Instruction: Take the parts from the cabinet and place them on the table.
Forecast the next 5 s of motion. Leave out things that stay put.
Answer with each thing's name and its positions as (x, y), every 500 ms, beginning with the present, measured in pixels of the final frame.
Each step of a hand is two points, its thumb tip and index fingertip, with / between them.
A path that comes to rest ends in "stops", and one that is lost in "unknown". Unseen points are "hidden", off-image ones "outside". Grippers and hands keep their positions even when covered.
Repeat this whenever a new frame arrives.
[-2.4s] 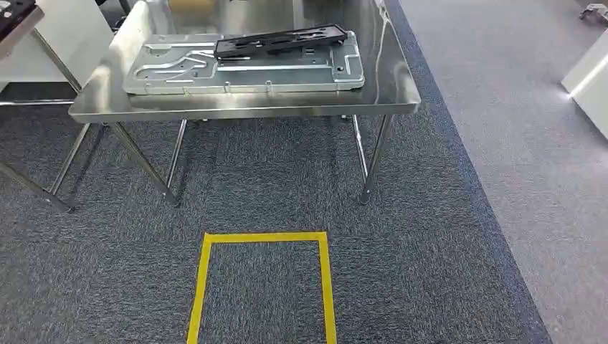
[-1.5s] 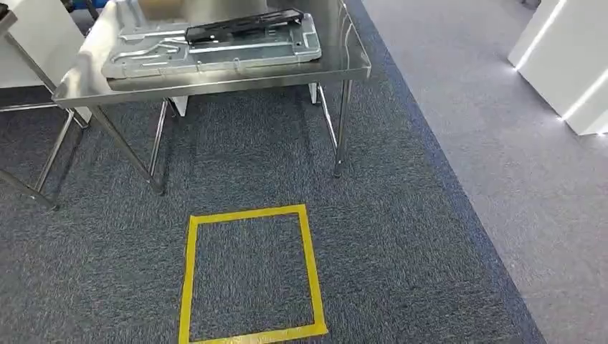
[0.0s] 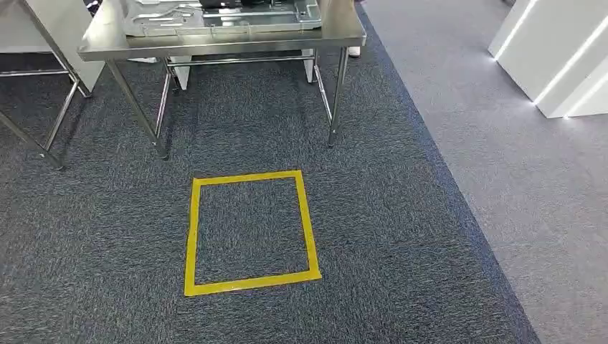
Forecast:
black plastic panel: (237, 2) (235, 2) (242, 2) (287, 2) (334, 4) hidden hidden hidden hidden hidden hidden
human hand: outside outside outside outside outside (516, 118)/(522, 124) (566, 273)/(576, 282) outside outside outside outside

